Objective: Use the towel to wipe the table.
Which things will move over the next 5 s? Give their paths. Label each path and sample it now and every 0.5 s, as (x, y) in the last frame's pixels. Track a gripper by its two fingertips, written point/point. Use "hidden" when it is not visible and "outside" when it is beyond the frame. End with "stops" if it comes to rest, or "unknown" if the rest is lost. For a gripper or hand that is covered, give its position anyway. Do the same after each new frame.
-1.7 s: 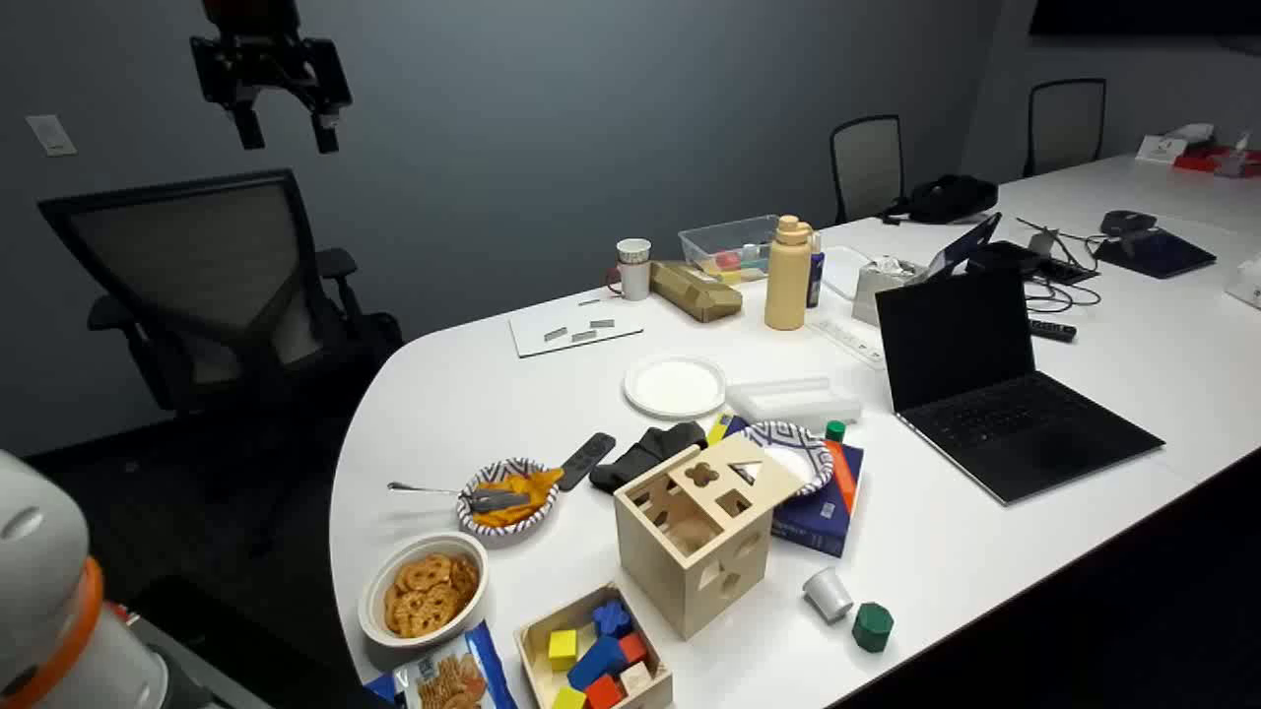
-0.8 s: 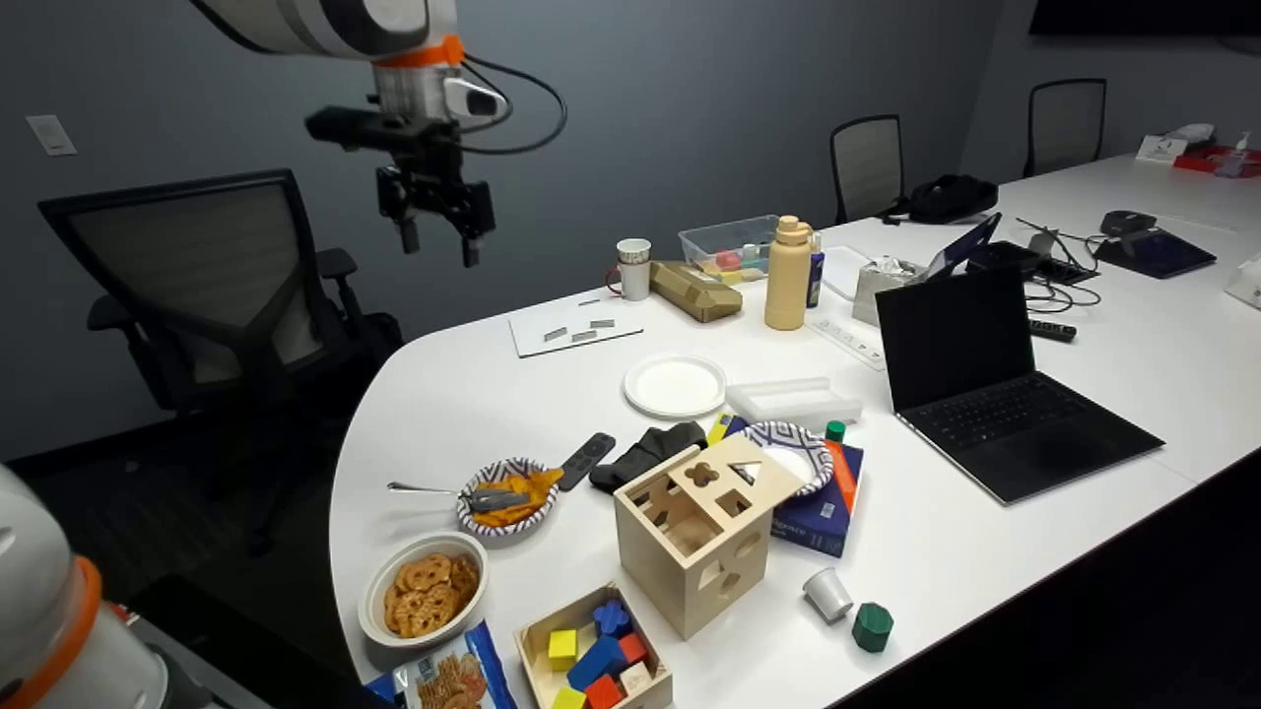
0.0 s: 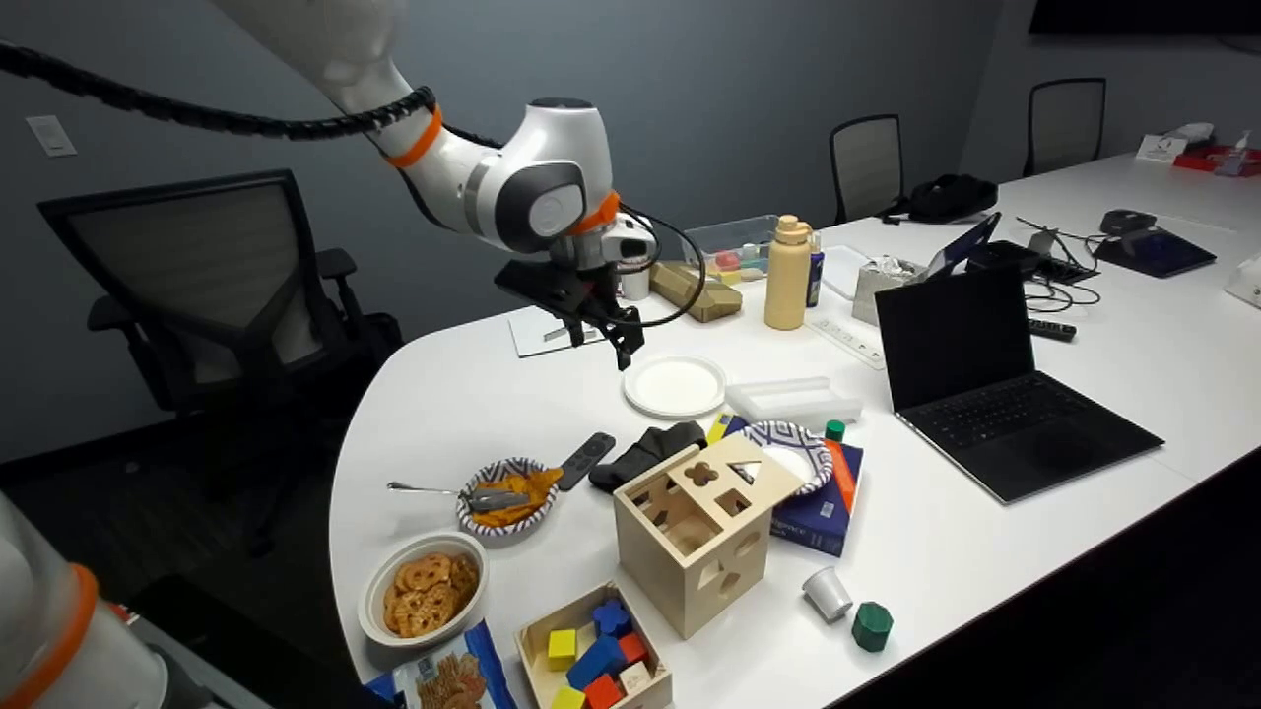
black towel: (646, 457) (646, 457) (646, 457) (646, 457) (646, 457) (646, 457) (643, 457) (635, 454) (620, 457) (616, 465) (621, 469)
gripper: (622, 365)/(578, 345) (627, 410)/(595, 378) (646, 432)/(626, 391) (646, 460)/(634, 420) (636, 469)/(630, 433) (645, 476)/(639, 442) (645, 482)/(642, 466) (640, 468)/(639, 466) (603, 457)/(602, 455) (609, 472)/(608, 469) (626, 475)/(625, 472)

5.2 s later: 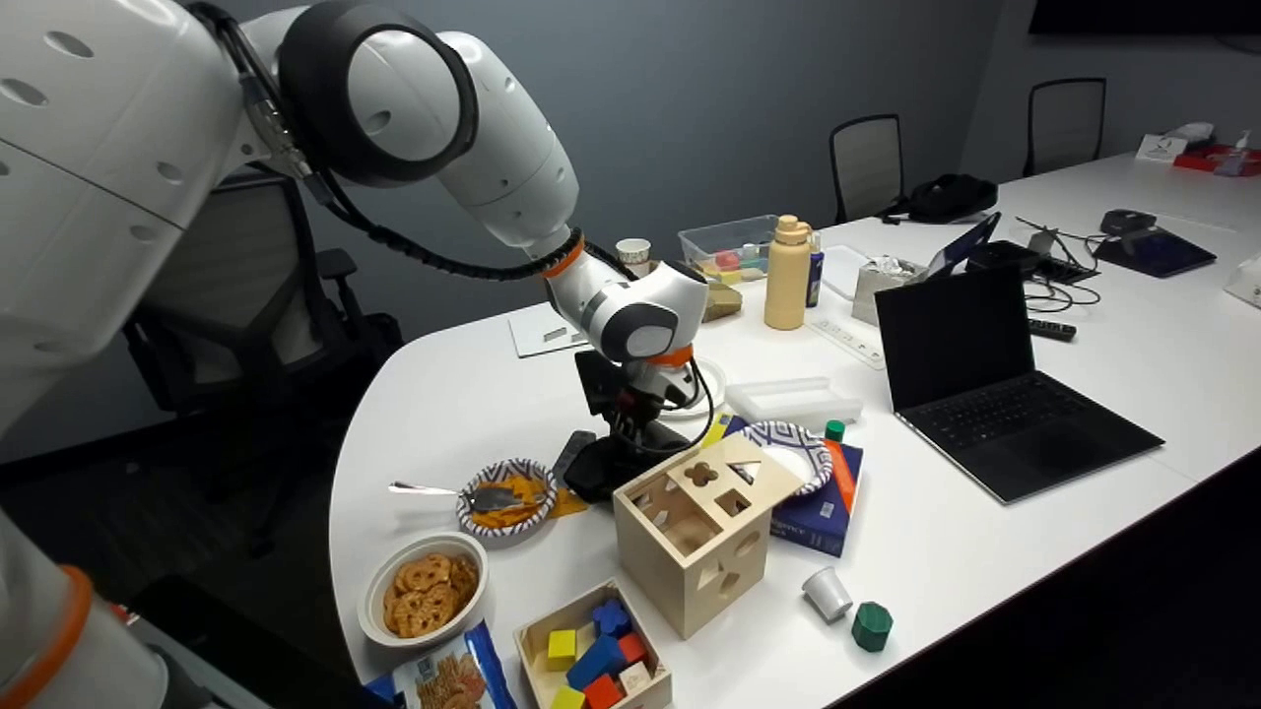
gripper: (614, 473)/(613, 470) (598, 484)/(597, 481) (621, 497)/(620, 495) (598, 464)/(597, 462) (587, 473)/(586, 470) (617, 473)/(616, 471) (615, 465)/(614, 463) (587, 453)/(585, 451) (598, 473)/(596, 470) (625, 478)/(624, 475) (605, 456)/(603, 454)

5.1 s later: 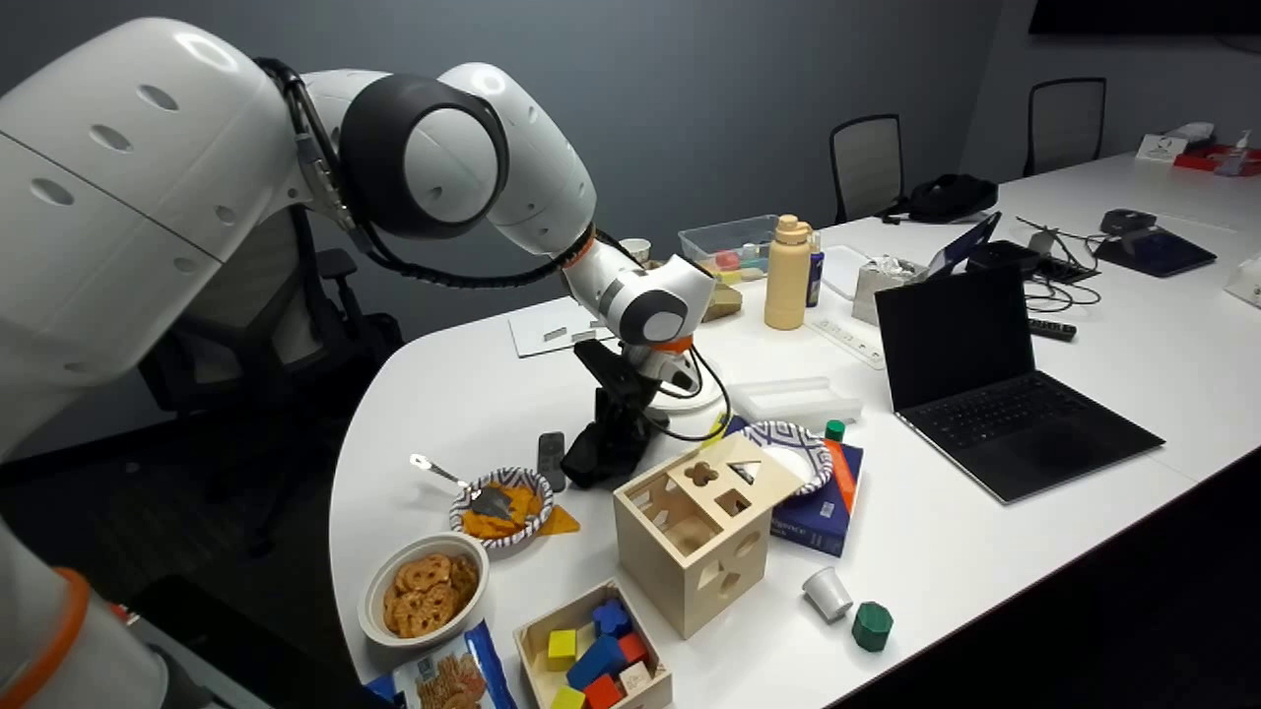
black towel: (605, 451) (605, 463) (618, 476) (621, 475) (608, 464) (602, 471) (614, 482) (624, 475) (616, 463) (604, 469) (618, 484)
gripper: (601, 455)/(600, 453) (592, 463)/(590, 461) (615, 488)/(614, 485) (619, 483)/(617, 480) (603, 463)/(602, 461) (594, 473)/(592, 471) (616, 496)/(614, 493) (627, 482)/(625, 480) (615, 467)/(613, 465) (593, 470)/(591, 468) (615, 496)/(612, 494)

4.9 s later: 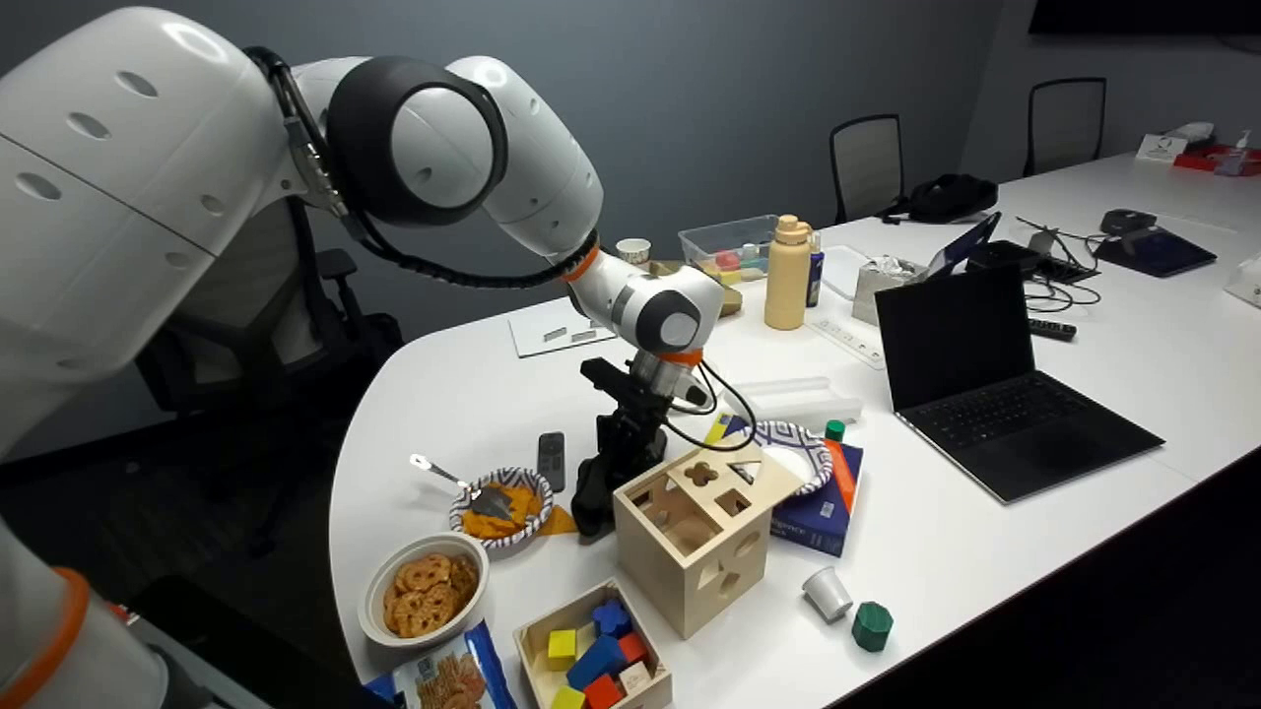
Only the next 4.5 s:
black towel: (615, 484) (628, 484) (616, 475) (607, 473) (616, 488) (621, 470) (622, 426) (606, 414) (589, 418) (582, 426)
gripper: (607, 489)/(605, 487) (629, 493)/(627, 491) (620, 472)/(617, 470) (597, 470)/(595, 467) (612, 490)/(610, 487) (614, 473)/(612, 471) (611, 412)/(609, 410) (604, 394)/(601, 392) (576, 409)/(574, 408) (579, 414)/(562, 403)

